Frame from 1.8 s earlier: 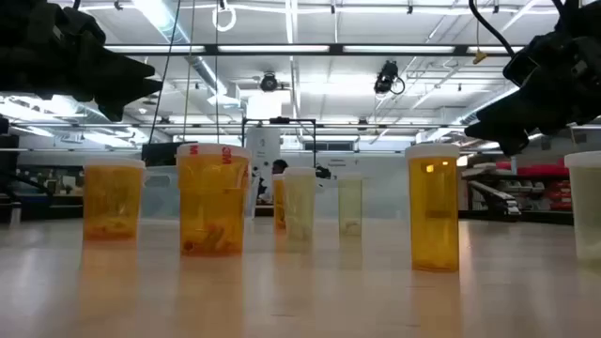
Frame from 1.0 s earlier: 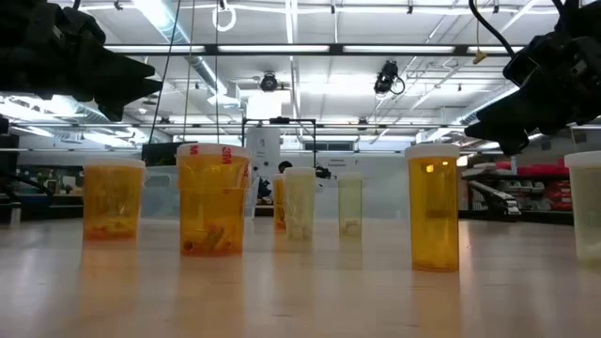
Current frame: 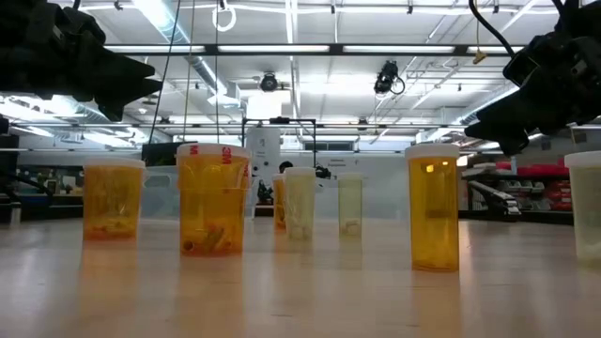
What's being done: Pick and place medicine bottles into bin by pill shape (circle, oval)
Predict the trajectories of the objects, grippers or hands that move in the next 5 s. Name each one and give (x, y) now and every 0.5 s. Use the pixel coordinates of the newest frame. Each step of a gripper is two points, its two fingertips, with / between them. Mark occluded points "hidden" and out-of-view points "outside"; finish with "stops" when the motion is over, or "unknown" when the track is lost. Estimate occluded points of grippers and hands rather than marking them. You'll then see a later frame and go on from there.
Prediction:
robot's right gripper: (478, 120)/(467, 135) (478, 120)/(467, 135) (478, 120)/(467, 135) (476, 118)/(465, 133) (455, 77)/(450, 95) (446, 106)/(445, 124) (416, 131)/(415, 141) (385, 139)/(381, 148) (373, 140)/(365, 150) (358, 150)/(346, 161) (360, 173)/(342, 181)

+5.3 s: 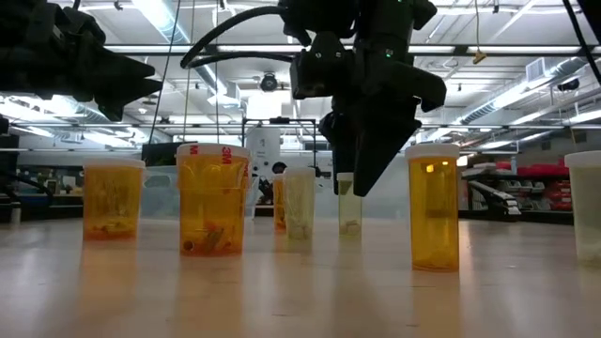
slim pale yellow pill bottle: (350, 205) (350, 205) (347, 197) (339, 180) (335, 170) (336, 169) (332, 182) (339, 195) (340, 201) stops
robot's right gripper: (360, 194)/(342, 195) (356, 194)/(343, 194) (351, 188)/(344, 189) (339, 174)/(335, 173) (332, 160)/(332, 158) (334, 161)/(336, 160) (330, 176)/(333, 176) (340, 192)/(344, 192) (345, 192)/(349, 191) (339, 174)/(344, 174) (315, 155)/(317, 159)

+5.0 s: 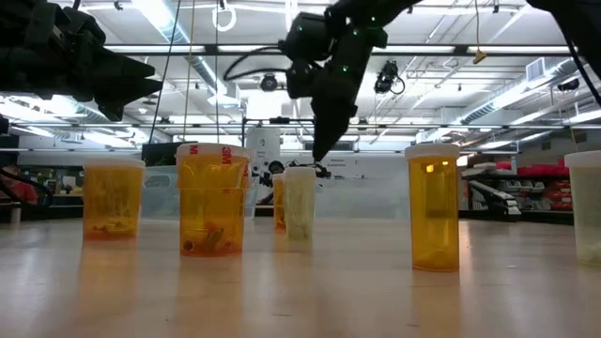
frosted pale yellow pill bottle: (300, 204) (300, 204) (300, 204) (300, 204) (300, 204) (306, 202) (317, 191) (331, 167) (334, 171) (334, 182) (335, 192)
robot's right gripper: (315, 155)/(317, 159) (295, 121)/(287, 129) (295, 106)/(284, 117) (285, 125)/(275, 134) (291, 171)/(278, 176) (298, 186)/(289, 189) (314, 169)/(307, 170) (326, 163)/(322, 162) (320, 125)/(322, 125) (322, 149)/(325, 150) (324, 179)/(329, 179)

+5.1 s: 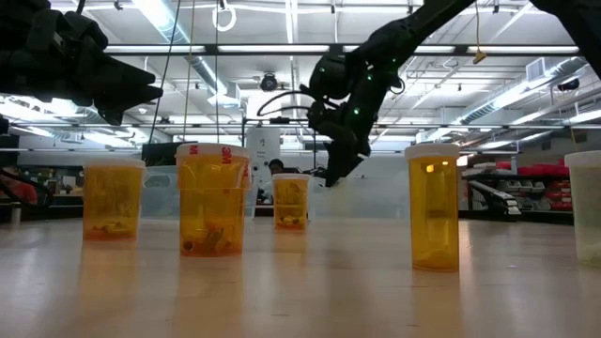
tall amber pill bottle: (434, 207) (434, 207) (434, 207) (434, 207) (434, 207) (434, 207) (434, 207) (434, 207) (415, 193) (396, 179) (379, 158)
robot's right gripper: (327, 185)/(332, 185) (328, 189)/(332, 189) (326, 187)/(332, 188) (308, 155)/(313, 157) (296, 116)/(292, 128) (343, 55)/(324, 82) (387, 86)/(356, 117) (450, 164)/(397, 176) (435, 171)/(393, 179) (416, 173)/(393, 178) (370, 132)/(365, 133)

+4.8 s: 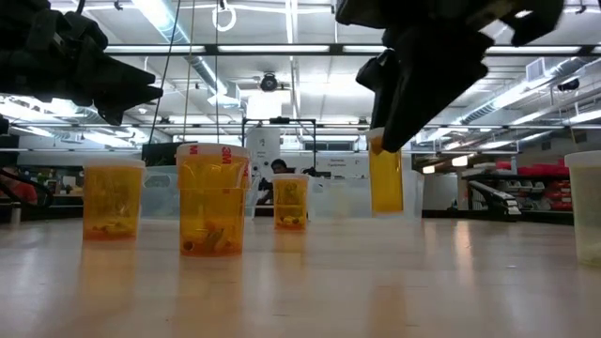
tall amber pill bottle: (385, 171) (371, 139) (388, 167) (392, 188) (393, 193) (393, 194) (394, 195) (394, 198) (395, 202) stops
robot's right gripper: (384, 151)/(372, 153) (367, 120)/(367, 118) (386, 162)/(388, 157) (388, 186)/(392, 182) (389, 187)/(395, 186) (389, 188)/(395, 187) (390, 188)/(395, 186) (389, 188)/(394, 186) (390, 195)/(396, 193) (393, 199)/(400, 196) (391, 191)/(399, 188)

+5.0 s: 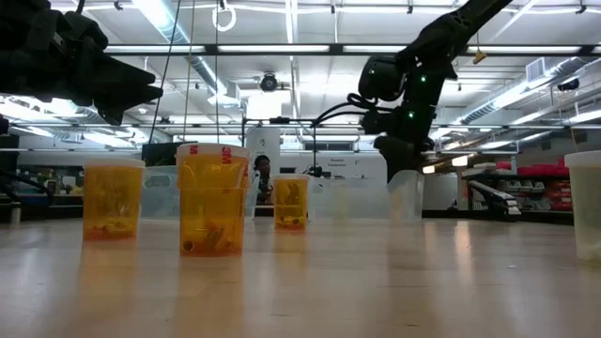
robot's right gripper: (391, 191)/(399, 188) (386, 180)/(394, 178) (353, 161)/(356, 165) (360, 146)/(357, 154) (421, 133)/(397, 142) (489, 108)/(447, 125) (545, 98)/(478, 119) (566, 132)/(503, 145) outside/(521, 147) outside/(542, 179) outside/(554, 176)

